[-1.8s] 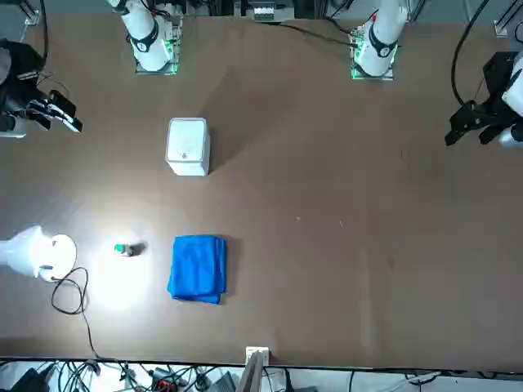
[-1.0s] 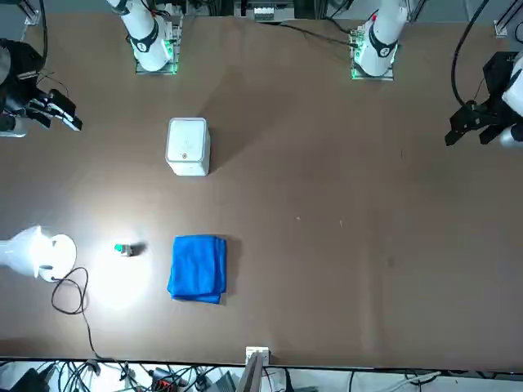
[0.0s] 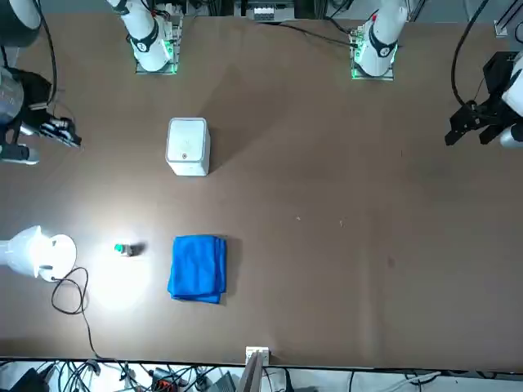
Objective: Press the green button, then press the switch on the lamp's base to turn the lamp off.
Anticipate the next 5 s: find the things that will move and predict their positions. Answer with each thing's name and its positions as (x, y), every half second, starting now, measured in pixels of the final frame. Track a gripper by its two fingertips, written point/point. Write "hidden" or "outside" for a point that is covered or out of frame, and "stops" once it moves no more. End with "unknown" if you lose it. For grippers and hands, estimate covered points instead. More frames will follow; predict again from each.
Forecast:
left gripper: (78, 147)/(81, 142) (87, 204)/(89, 200) (101, 235)/(103, 231) (111, 244)/(113, 241) (116, 248)/(118, 245) (120, 251)/(123, 247) stops

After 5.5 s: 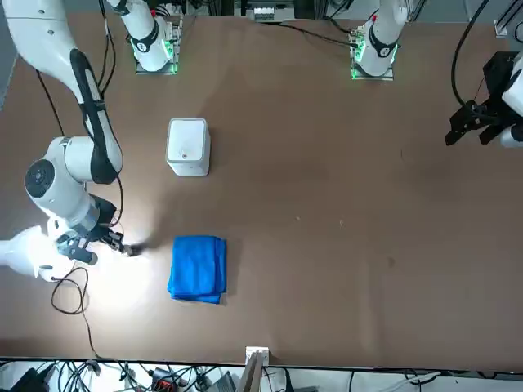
left gripper: (122, 252)/(124, 248) (104, 229)/(106, 225) (75, 204)/(77, 200) (35, 178)/(38, 174) (42, 212)/(44, 207) (48, 232)/(51, 229) (54, 238)/(56, 235) (57, 241)/(59, 238) stops

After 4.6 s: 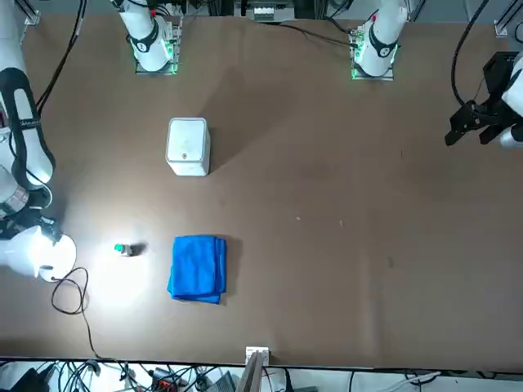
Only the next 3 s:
left gripper: (58, 242)/(60, 238) (58, 242)/(60, 238) (59, 242)/(62, 238) (58, 242)/(61, 238) (47, 203)/(49, 200) (43, 167)/(45, 162) (53, 149)/(56, 143)

